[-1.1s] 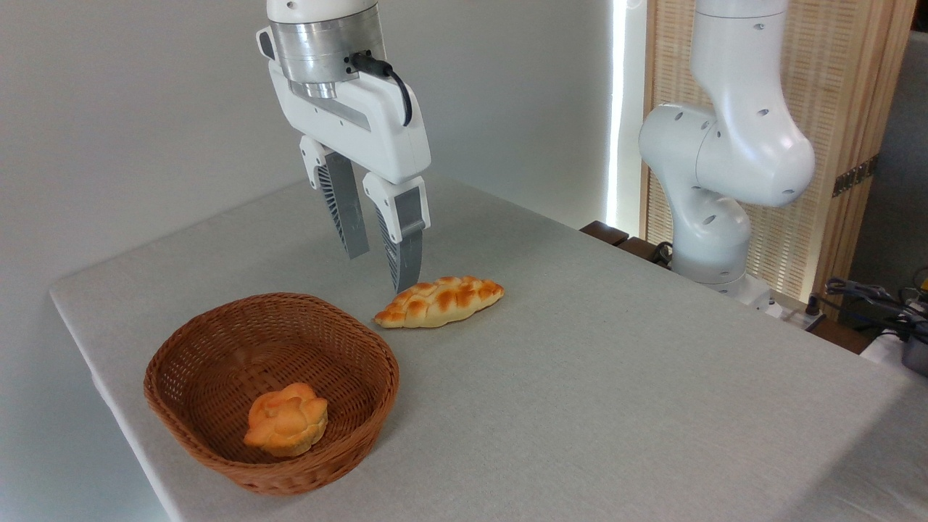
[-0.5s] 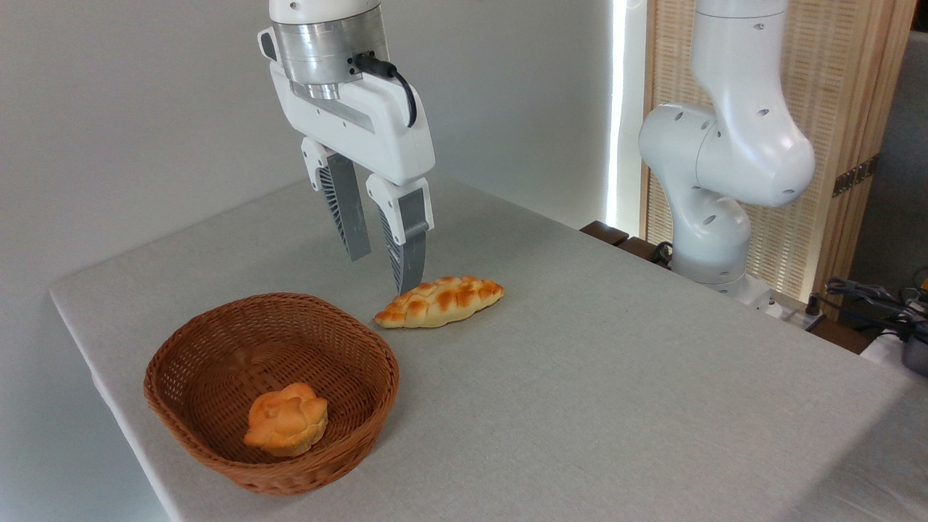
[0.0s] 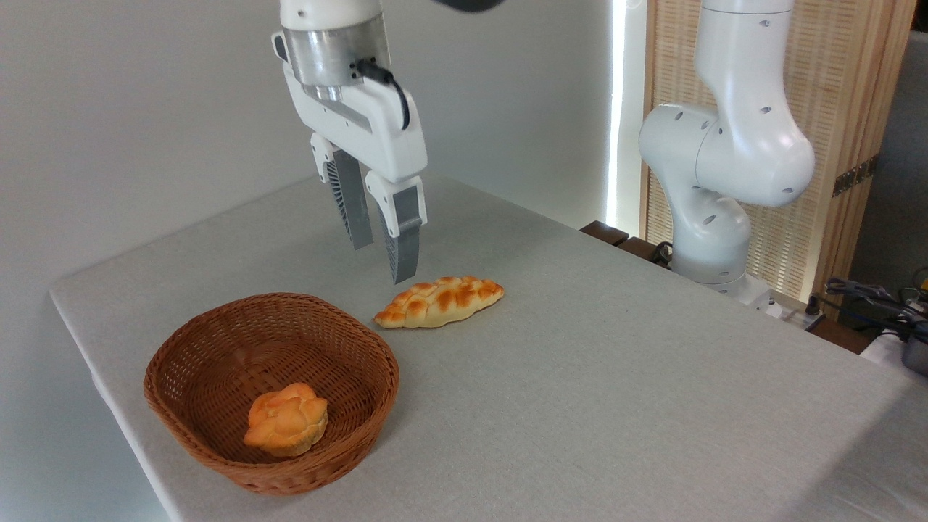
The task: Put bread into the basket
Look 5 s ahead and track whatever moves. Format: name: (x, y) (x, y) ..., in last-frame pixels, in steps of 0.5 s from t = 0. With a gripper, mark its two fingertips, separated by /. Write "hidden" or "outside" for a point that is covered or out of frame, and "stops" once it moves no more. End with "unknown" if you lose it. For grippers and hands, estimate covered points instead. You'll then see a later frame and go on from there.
long braided bread: (439, 302) (439, 302) (439, 300) (439, 299) (443, 295) (377, 302) (263, 317) (242, 333) (253, 375) (255, 384) (255, 384)
robot gripper: (362, 246)/(403, 281) (404, 264)/(429, 298) (426, 287)/(443, 319) (433, 294)/(445, 320) (435, 289)/(445, 308) (370, 293)/(379, 310) (260, 307)/(270, 326) (240, 323)/(251, 343) (228, 313)/(248, 351) (282, 257)/(320, 299) (322, 273)/(373, 309)

